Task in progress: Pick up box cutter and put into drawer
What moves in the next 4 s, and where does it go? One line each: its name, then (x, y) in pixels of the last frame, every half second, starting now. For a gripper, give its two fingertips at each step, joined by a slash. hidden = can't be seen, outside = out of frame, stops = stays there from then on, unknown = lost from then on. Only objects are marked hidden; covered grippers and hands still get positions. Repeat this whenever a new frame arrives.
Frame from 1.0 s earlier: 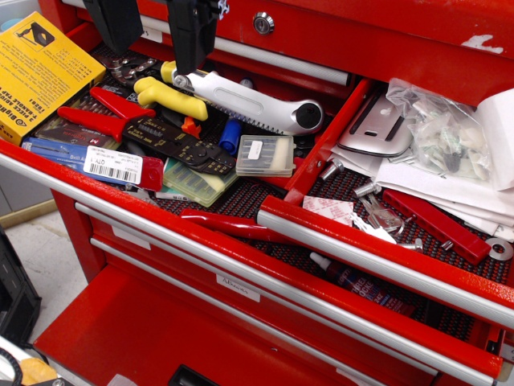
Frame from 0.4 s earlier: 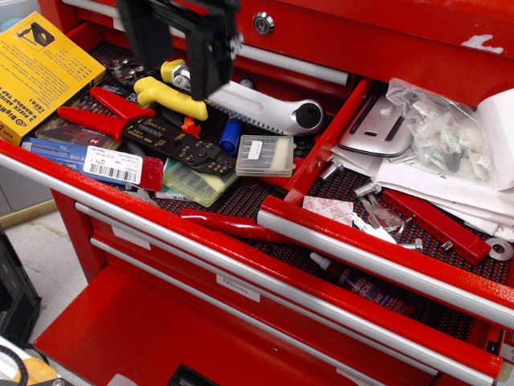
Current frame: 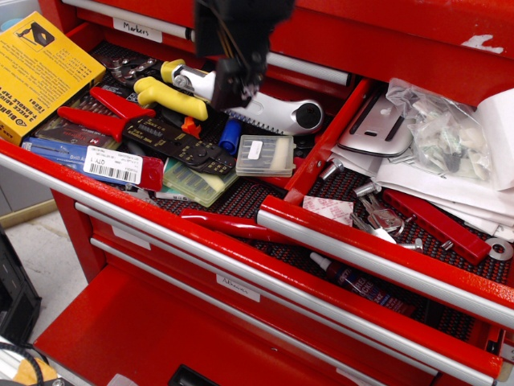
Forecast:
silver box cutter: (251, 103) (251, 103) (251, 103) (251, 103) (251, 105) (290, 79) (337, 11) (420, 73) (431, 187)
small clear plastic case: (265, 155) (265, 155) (265, 155) (265, 156) (263, 159) (269, 181) (269, 186) stops
blue marker: (237, 117) (237, 117) (237, 117) (233, 117) (222, 115) stops
black robot gripper: (210, 71)/(225, 109) (242, 86)/(236, 117) (257, 95)/(245, 131) (248, 104)/(237, 139) (243, 111)/(235, 141) (293, 85)/(276, 113) (341, 24)/(313, 48) (445, 82)/(434, 115) (419, 125)/(477, 161)

